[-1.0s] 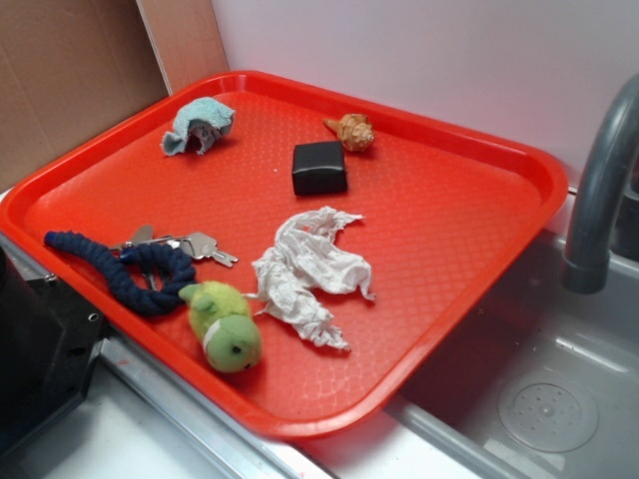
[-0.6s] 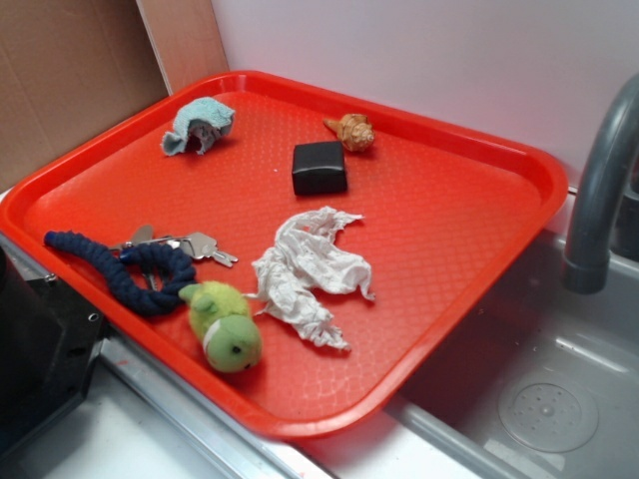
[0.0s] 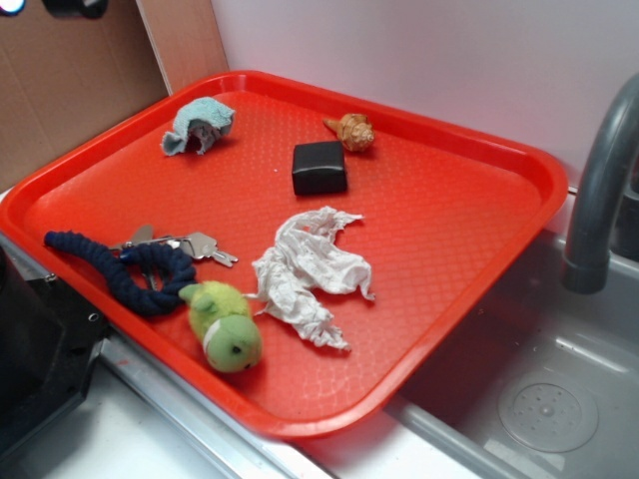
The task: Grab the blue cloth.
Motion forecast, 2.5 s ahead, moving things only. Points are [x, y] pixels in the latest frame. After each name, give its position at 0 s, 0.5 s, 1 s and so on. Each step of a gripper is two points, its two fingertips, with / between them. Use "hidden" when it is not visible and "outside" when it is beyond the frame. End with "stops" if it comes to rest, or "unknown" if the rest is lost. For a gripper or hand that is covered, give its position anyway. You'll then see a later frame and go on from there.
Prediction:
light blue cloth: [199, 126] [199, 126] [199, 126] [201, 129] [202, 136] [187, 109]
robot's right gripper: [23, 12]/[92, 14] [24, 11]/[94, 12] [125, 76]/[195, 70] [159, 131]/[217, 123] [189, 127]/[217, 125] [175, 81]/[194, 83]

